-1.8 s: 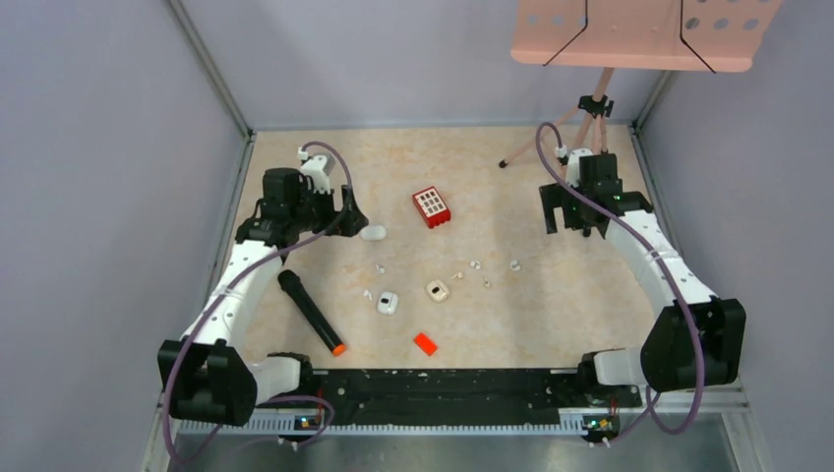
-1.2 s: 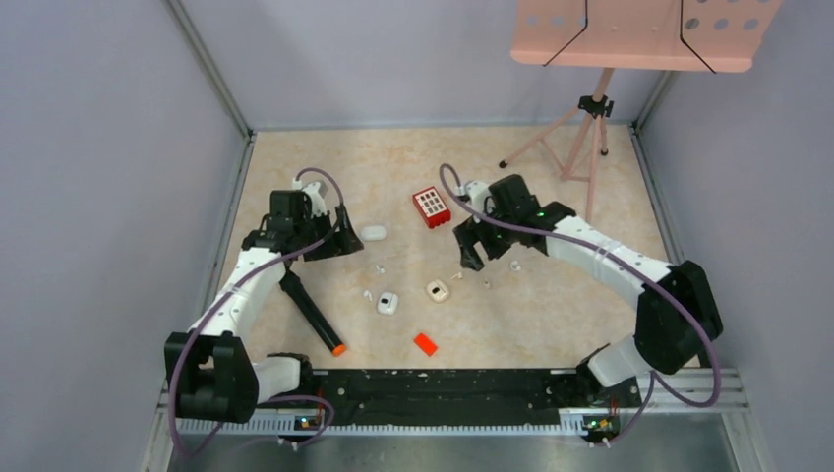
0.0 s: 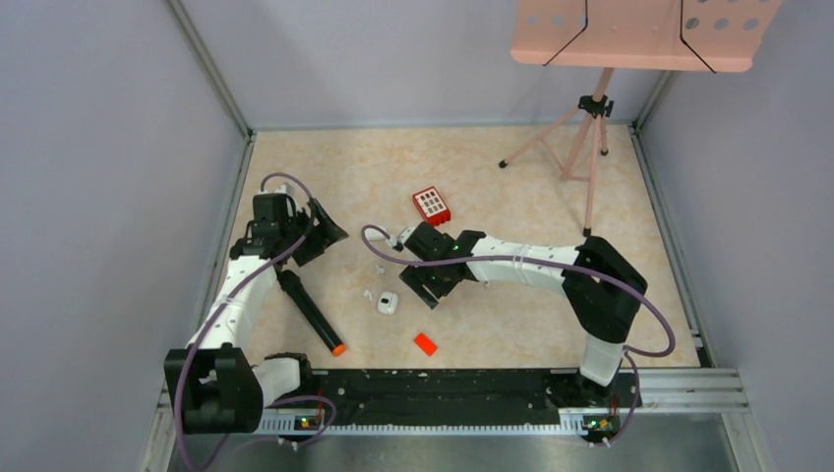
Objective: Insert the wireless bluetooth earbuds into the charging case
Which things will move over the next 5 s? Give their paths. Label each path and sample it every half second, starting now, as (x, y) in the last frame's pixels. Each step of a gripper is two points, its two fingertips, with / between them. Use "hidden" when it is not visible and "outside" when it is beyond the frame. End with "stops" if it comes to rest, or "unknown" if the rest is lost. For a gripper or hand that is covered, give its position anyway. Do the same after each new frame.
beige charging case: hidden hidden hidden (442, 214) (440, 202) (438, 190) (438, 188) (437, 190) (436, 200) stops
robot's left gripper: (324, 251)/(346, 235) (324, 248)/(346, 233) (325, 248)/(346, 232) (372, 213)/(390, 211) (423, 181)/(433, 200) (435, 188)/(442, 205) (441, 193)/(443, 200) (435, 194)/(437, 200) (437, 204)/(438, 212) stops
robot's right gripper: (428, 301)/(445, 282) (432, 302)/(446, 286) (435, 299)/(446, 287) (449, 241)/(455, 224) (448, 206)/(451, 190) (445, 193)/(449, 178) (443, 194)/(447, 179) (466, 202)/(475, 155) (457, 213)/(460, 184) (440, 217)/(440, 196) (440, 207)/(441, 201)

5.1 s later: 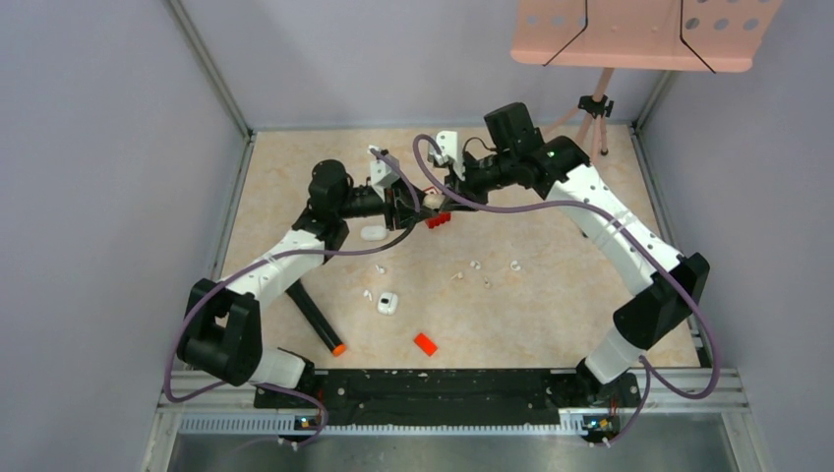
beige charging case: (433, 201) (431, 201) (430, 197) (434, 201) (437, 205) (420, 196) (394, 187) (367, 181) (356, 185) (352, 187) hidden
robot's left gripper: (436, 201)/(438, 211) (437, 204)/(438, 211) (435, 200)/(437, 208) (435, 200)/(437, 209) (437, 209)/(439, 216) (424, 205)/(426, 210) (393, 194)/(397, 199) (370, 192)/(375, 195) (360, 195)/(365, 197) stops
robot's right gripper: (440, 207)/(441, 200) (441, 207)/(441, 200) (438, 203)/(440, 193) (439, 198)/(441, 189) (437, 188)/(441, 176) (465, 195)/(470, 187) (490, 257)/(496, 254) (465, 272)/(471, 269) (454, 275)/(464, 271) stops

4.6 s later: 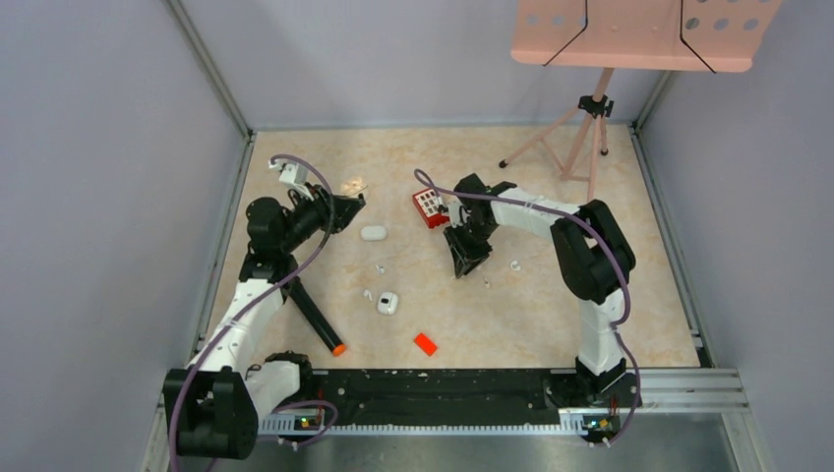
beige charging case: (352, 188) hidden hidden hidden hidden hidden hidden hidden (409, 188) (395, 183) (388, 187)
beige earbud: (457, 276) hidden hidden hidden hidden hidden hidden hidden (408, 190) (393, 186) (387, 190)
robot's left gripper: (357, 199)/(363, 200) (357, 198)/(362, 199) (384, 210)/(389, 213) (418, 211)/(421, 217) (420, 204)/(422, 209) (420, 202)/(423, 207) (420, 202)/(423, 208) (420, 198)/(422, 204) (417, 195)/(420, 201) (396, 192)/(400, 195) (389, 197)/(394, 201)
robot's right gripper: (458, 276)/(464, 274) (460, 274)/(462, 273) (462, 209)/(463, 207) (433, 178)/(433, 175) (423, 180)/(424, 177) (417, 188)/(417, 185) (414, 190)/(414, 187) (412, 194)/(412, 178) (441, 193)/(447, 167) (490, 263)/(501, 256) (482, 291)/(496, 288)

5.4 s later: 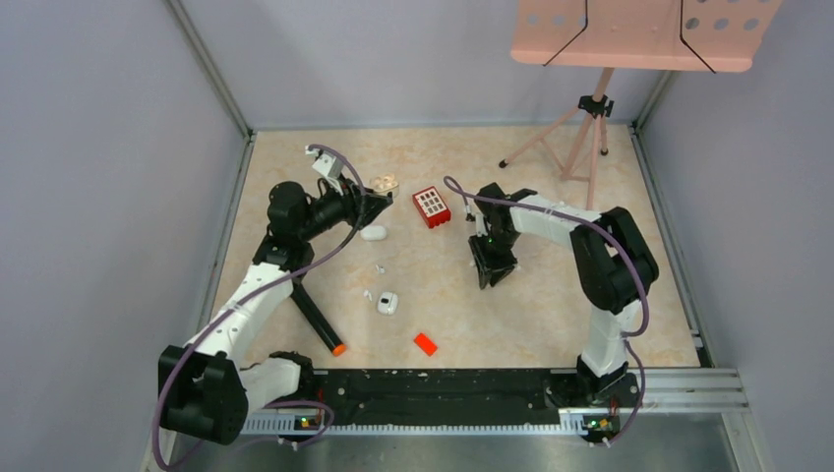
beige charging case: (384, 185) (380, 185) (377, 184) (375, 184) (375, 187) (374, 190) (374, 190) (380, 188) (392, 170) (400, 157) (403, 159)
beige earbud: (383, 188) (379, 188) (375, 186) (374, 186) (373, 190) (373, 193) (373, 193) (379, 190) (390, 173) (399, 159) (401, 162)
beige earbud: (487, 284) hidden hidden hidden hidden hidden (494, 304) (477, 251) (443, 186) (417, 138) (414, 137)
robot's left gripper: (386, 195)/(391, 198) (383, 195)/(389, 198) (378, 195)/(383, 198) (377, 195)/(382, 198) (378, 200)/(384, 203) (375, 200)/(381, 203) (374, 200)/(380, 203) (380, 197)/(386, 200) (401, 174)/(406, 178) stops
robot's right gripper: (482, 286)/(491, 285) (494, 274)/(495, 273) (496, 290)/(495, 289) (499, 289)/(493, 276) (487, 295)/(490, 287) (488, 297)/(492, 291) (490, 297)/(493, 294) (479, 254)/(480, 254) (445, 144)/(446, 143) (418, 137)/(419, 137) (417, 141)/(418, 140)

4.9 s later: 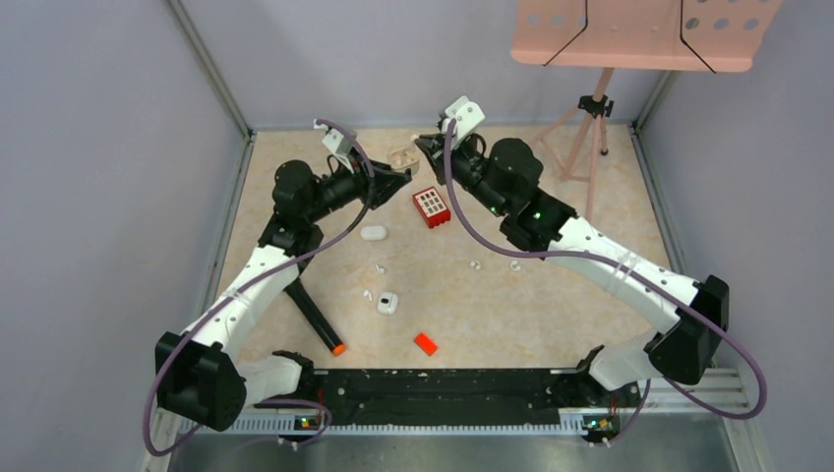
beige charging case: (403, 159) (403, 159) (389, 173) (381, 182) (379, 186) (379, 195) (379, 197) (379, 197) (382, 198) (386, 199) (387, 203)
beige earbud: (401, 162) (401, 162) (388, 176) (379, 185) (378, 189) (378, 196) (378, 198) (378, 198) (381, 199) stops
beige earbud: (414, 137) hidden (511, 209) hidden (529, 216) stops
robot's left gripper: (405, 171)/(410, 175) (405, 170)/(410, 174) (395, 182)/(400, 186) (380, 192)/(387, 196) (379, 195)/(386, 199) (377, 205)/(383, 209) (376, 206)/(382, 210) (376, 206)/(382, 210) (376, 205)/(382, 209) (384, 206)/(389, 210) (384, 213)/(390, 218)
robot's right gripper: (417, 138)/(418, 137) (411, 151)/(412, 151) (448, 144)/(449, 144) (503, 186)/(508, 184) (537, 214)/(547, 212) (535, 210)/(545, 212) (538, 209)/(546, 211) (538, 206)/(545, 207) (542, 203)/(543, 203) (545, 201)/(546, 201) (538, 202)/(547, 203)

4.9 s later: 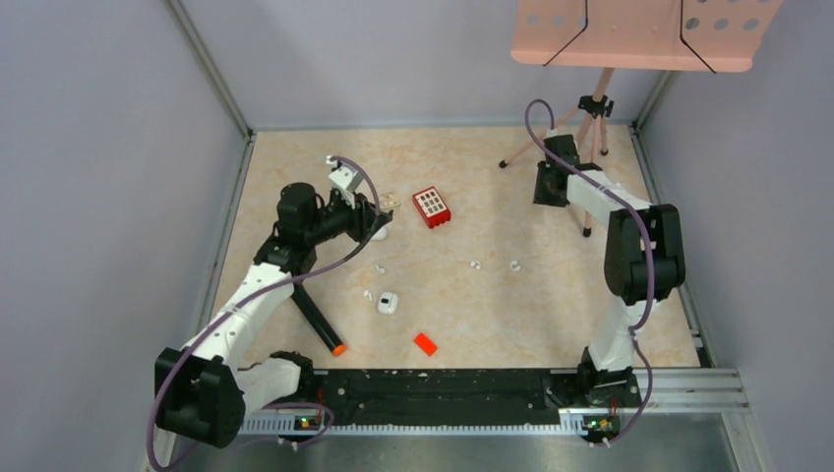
robot's right gripper: (540, 202)/(548, 203) (538, 201)/(546, 203) (540, 202)/(548, 204) (542, 202)/(545, 203) (541, 200)/(544, 201) (534, 207)/(535, 207) (525, 212)/(534, 212) (526, 212)/(534, 208) (525, 216)/(534, 212) stops

